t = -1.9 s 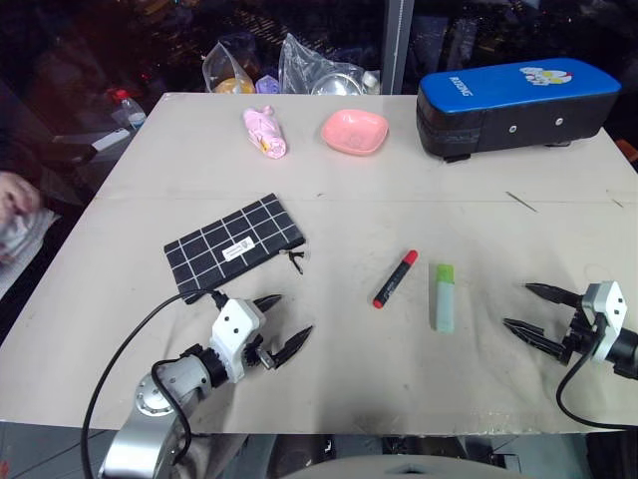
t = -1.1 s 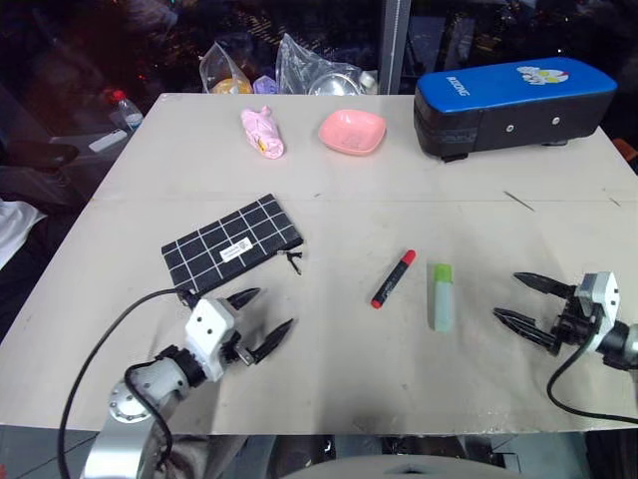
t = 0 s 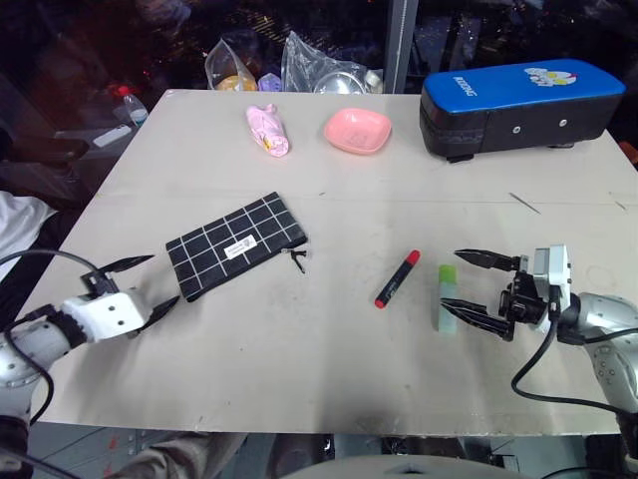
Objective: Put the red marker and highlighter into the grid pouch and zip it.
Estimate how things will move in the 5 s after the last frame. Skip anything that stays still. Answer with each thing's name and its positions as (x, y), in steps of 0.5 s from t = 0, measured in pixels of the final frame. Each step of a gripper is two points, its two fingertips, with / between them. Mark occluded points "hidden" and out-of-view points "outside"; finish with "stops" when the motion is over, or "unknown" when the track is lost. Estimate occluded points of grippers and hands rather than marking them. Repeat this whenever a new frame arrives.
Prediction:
black grid pouch: (234, 247) (261, 233) (281, 217) (282, 209) (326, 195) (352, 194) (360, 202) (368, 210) (371, 213) (376, 211) (379, 211)
left gripper: (155, 255)/(180, 295) (208, 234)/(237, 268) (246, 218)/(269, 253) (269, 227)/(275, 232) (292, 207)/(297, 213) (311, 203)/(317, 212) (320, 213)/(325, 220) (329, 222)/(333, 228) (335, 222)/(339, 229) (349, 217)/(353, 223) (359, 215)/(362, 220)
right gripper: (454, 252)/(440, 299) (455, 251)/(440, 299) (458, 249)/(441, 295) (460, 247)/(441, 292) (462, 225)/(436, 267) (457, 201)/(430, 231) (443, 198)/(425, 218) (428, 195)/(421, 204) (422, 193)/(418, 198) (420, 193)/(416, 198) (416, 194)/(412, 198)

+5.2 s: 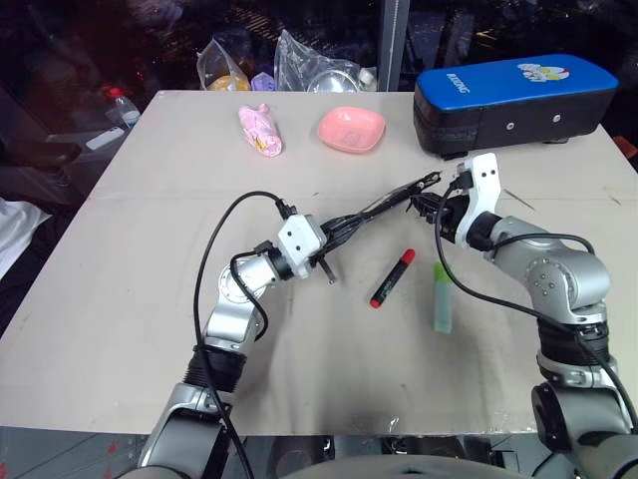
left gripper: (360, 215)/(363, 220) (352, 204)/(356, 208) (337, 188)/(342, 192) (346, 193)/(351, 197) (326, 175)/(332, 179) (330, 175)/(336, 179) (333, 179)/(339, 182) (338, 182)/(344, 185) (342, 185)/(348, 188) stops
right gripper: (413, 195)/(410, 199) (404, 200)/(401, 205) (400, 204)/(397, 209) (378, 202)/(375, 207) (372, 204)/(369, 209) (367, 207)/(364, 212) (378, 197)/(375, 202) (385, 204)/(382, 208) (392, 211)/(389, 215) (398, 212)/(395, 216) (402, 202)/(399, 206)

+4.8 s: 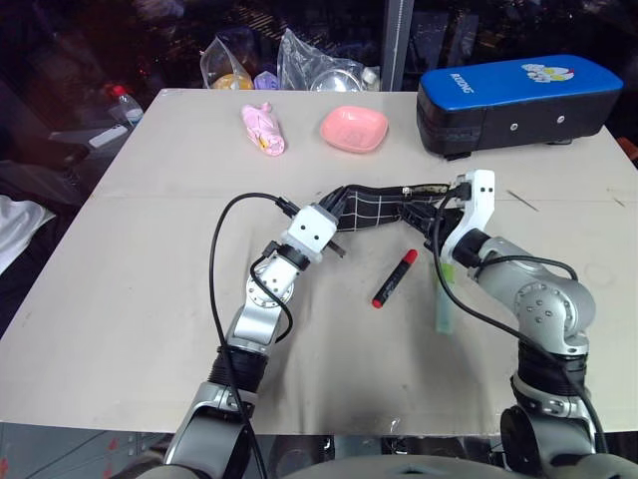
left gripper: (345, 186)/(351, 190) (345, 186)/(351, 190) (355, 191)/(360, 195) (358, 194)/(363, 198) (359, 196)/(364, 200) stops
right gripper: (401, 204)/(398, 208) (404, 199)/(401, 203) (405, 194)/(402, 198) (408, 191)/(405, 195) (412, 191)/(409, 195) (414, 188)/(410, 192) (411, 192)/(406, 197) (387, 199)/(382, 204) (408, 197)/(392, 207) (420, 195)/(406, 204) (407, 196)/(402, 200)

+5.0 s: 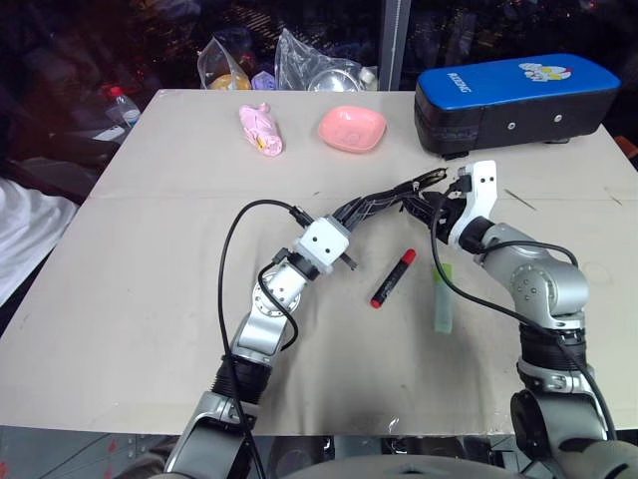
black grid pouch: (392, 198) (390, 196) (389, 200) (394, 206) (395, 205) (396, 203) (396, 203) (384, 203) (377, 200) (384, 195) (384, 197)
right gripper: (407, 196)/(402, 200) (411, 188)/(407, 192) (390, 192)/(387, 196) (373, 201)/(370, 205) (386, 194)/(383, 198) (415, 181)/(412, 186) (418, 185)/(415, 190) (390, 195)/(386, 208) (383, 186)/(376, 218) (409, 199)/(394, 237) (443, 264)/(426, 282)

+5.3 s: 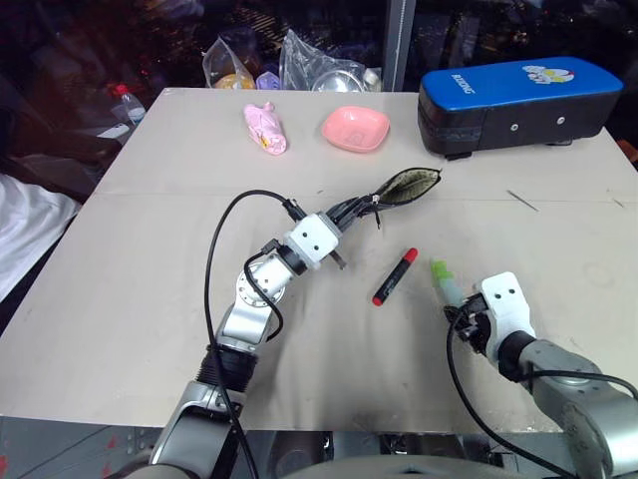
black grid pouch: (385, 198) (389, 198) (397, 200) (401, 199) (390, 195) (380, 191) (379, 191) (387, 193) (395, 194) (401, 198) (405, 201)
red and black marker: (394, 278) (394, 278) (394, 278) (394, 278) (394, 278) (394, 278) (404, 256) (421, 218) (438, 180) (442, 185) (437, 198)
green highlighter: (453, 292) (481, 229) (457, 206) (412, 203) hidden hidden hidden hidden hidden hidden hidden
left gripper: (361, 198)/(366, 202) (365, 198)/(370, 202) (377, 204)/(381, 208) (389, 210)/(392, 215) (369, 196)/(373, 201) (349, 183)/(354, 188) (346, 184)/(350, 189) (353, 189)/(357, 194) (361, 195)/(364, 200) (370, 200)/(373, 205) (375, 204)/(378, 209)
right gripper: (463, 302)/(445, 309) (497, 228)/(484, 245) (467, 200)/(460, 219) (416, 192)/(414, 211) (409, 214)/(410, 247) (402, 236)/(406, 284) (408, 227)/(412, 268) (425, 200)/(427, 229) (442, 173)/(441, 189) (441, 179)/(440, 191) (430, 194)/(430, 204)

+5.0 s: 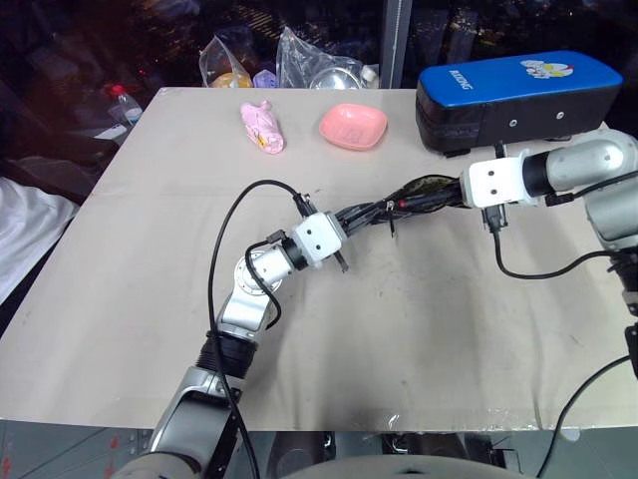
black grid pouch: (405, 201) (407, 195) (413, 198) (419, 210) (419, 213) (419, 212) (419, 211) (419, 208) (418, 206) stops
red and black marker: (437, 198) (410, 201) (395, 205) hidden (411, 221) hidden hidden hidden hidden hidden hidden
left gripper: (375, 204)/(378, 209) (382, 203)/(385, 208) (388, 202)/(392, 207) (393, 208)/(397, 213) (397, 218)/(400, 223) stops
right gripper: (430, 194)/(430, 204) (421, 172)/(418, 208) (426, 178)/(414, 229) (423, 214)/(403, 252) (402, 220)/(390, 241) (400, 221)/(397, 227) (400, 218)/(397, 224) (407, 214)/(404, 220) (436, 193)/(432, 198) (465, 172)/(460, 176) (493, 163)/(488, 167)

